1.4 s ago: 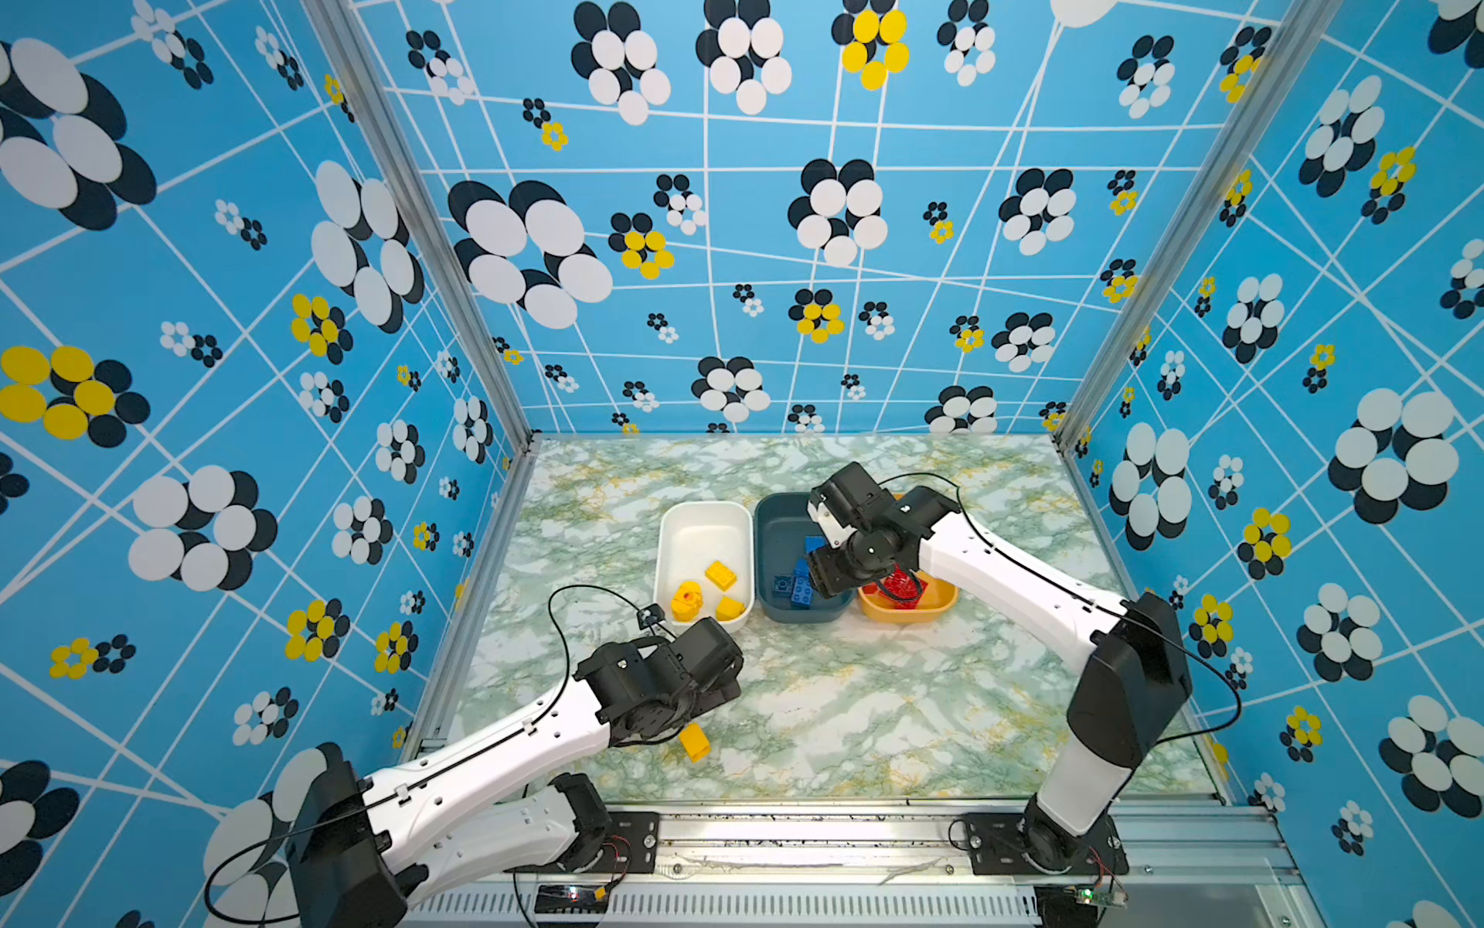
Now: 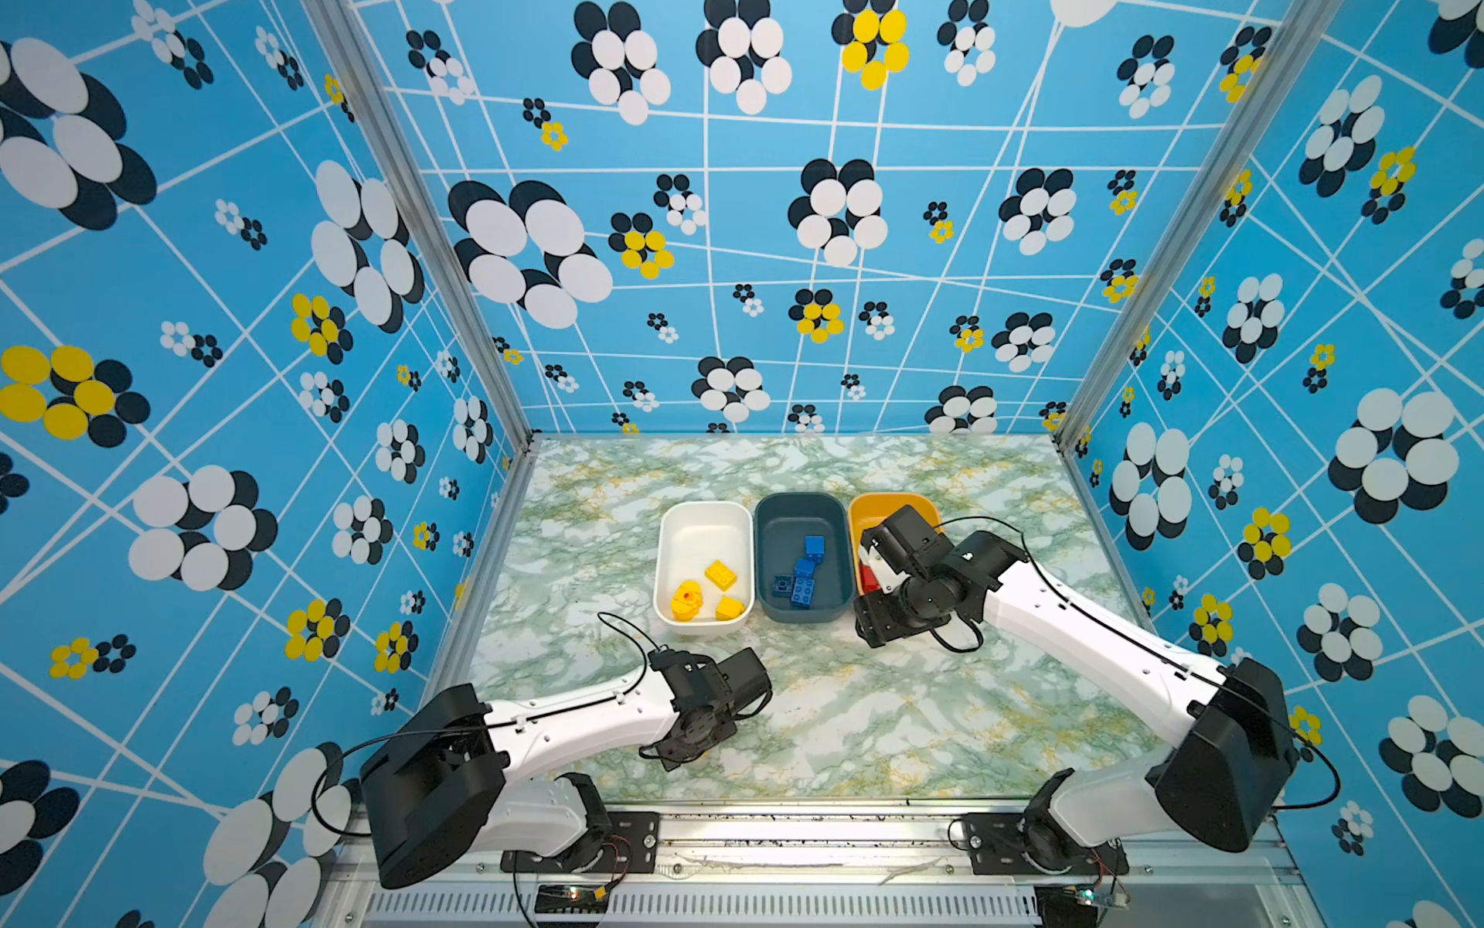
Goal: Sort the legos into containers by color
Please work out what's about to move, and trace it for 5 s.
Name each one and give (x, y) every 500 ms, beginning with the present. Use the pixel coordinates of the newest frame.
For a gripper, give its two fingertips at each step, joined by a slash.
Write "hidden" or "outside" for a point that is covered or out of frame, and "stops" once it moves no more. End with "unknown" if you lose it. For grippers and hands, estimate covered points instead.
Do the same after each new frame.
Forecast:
robot's left gripper: (676, 749)/(711, 728) (685, 747)/(705, 736) (708, 674)/(728, 663) (704, 585)/(723, 577) (699, 547)/(717, 540) (684, 546)/(724, 532) (670, 540)/(726, 523) (631, 572)/(690, 562) (591, 574)/(651, 566) (577, 565)/(635, 559) (581, 568)/(637, 561)
robot's right gripper: (859, 631)/(899, 618) (865, 629)/(906, 617) (875, 639)/(918, 629) (879, 635)/(933, 628) (887, 646)/(945, 642) (900, 639)/(960, 641) (908, 615)/(966, 620) (927, 566)/(981, 574) (961, 563)/(1016, 571) (974, 548)/(1029, 556) (969, 555)/(1023, 561)

